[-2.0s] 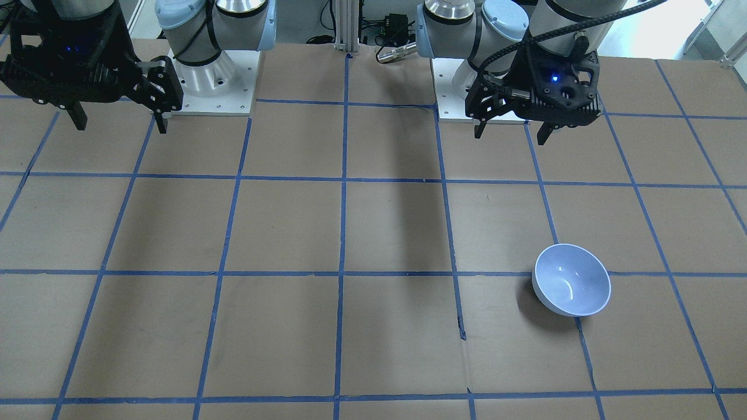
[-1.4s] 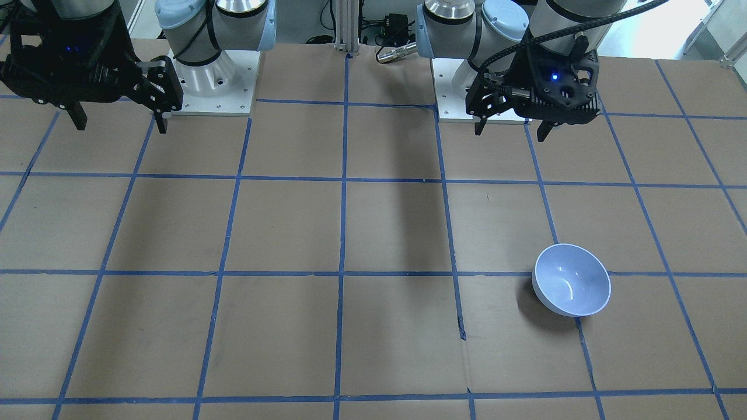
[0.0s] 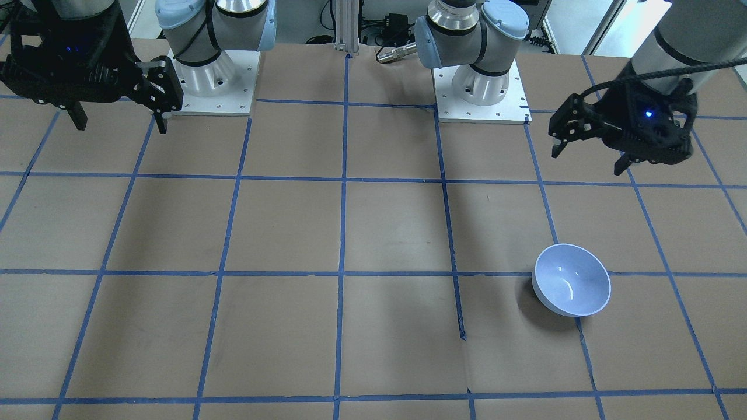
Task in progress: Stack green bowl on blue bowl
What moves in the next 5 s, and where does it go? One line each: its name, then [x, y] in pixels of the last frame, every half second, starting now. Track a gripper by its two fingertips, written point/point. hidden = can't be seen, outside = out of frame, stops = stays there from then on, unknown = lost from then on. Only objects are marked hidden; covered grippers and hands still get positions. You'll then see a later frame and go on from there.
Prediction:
robot's left gripper: [613, 171]/[557, 155] [687, 205]/[632, 180] outside/[701, 209] outside outside outside outside outside outside outside outside

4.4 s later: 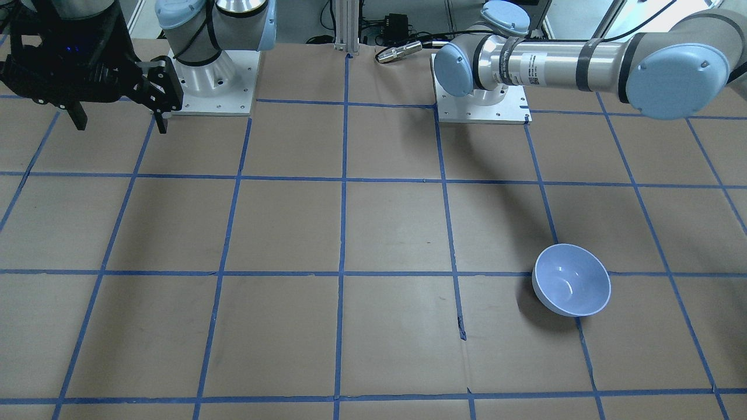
green bowl: hidden hidden hidden hidden hidden hidden hidden hidden [729, 321] [681, 308] [634, 295]
robot's left gripper: outside outside outside outside outside outside outside outside [687, 293]/[684, 291] [603, 278]/[600, 276] [567, 274]/[564, 273]

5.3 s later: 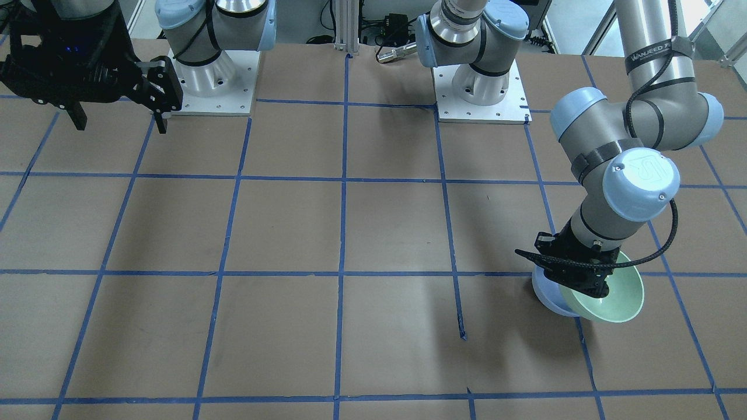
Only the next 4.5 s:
green bowl: [602, 286] [598, 282] [593, 279] [585, 279] [577, 280] stops
robot's left gripper: [559, 270]/[556, 269] [555, 263]/[552, 262] [551, 262]/[548, 260] [568, 262]/[534, 248] [579, 250]/[529, 237] [558, 218]/[502, 216] [522, 174]/[465, 173] [520, 137]/[464, 132] [536, 128]/[480, 124] [533, 124]/[479, 122]

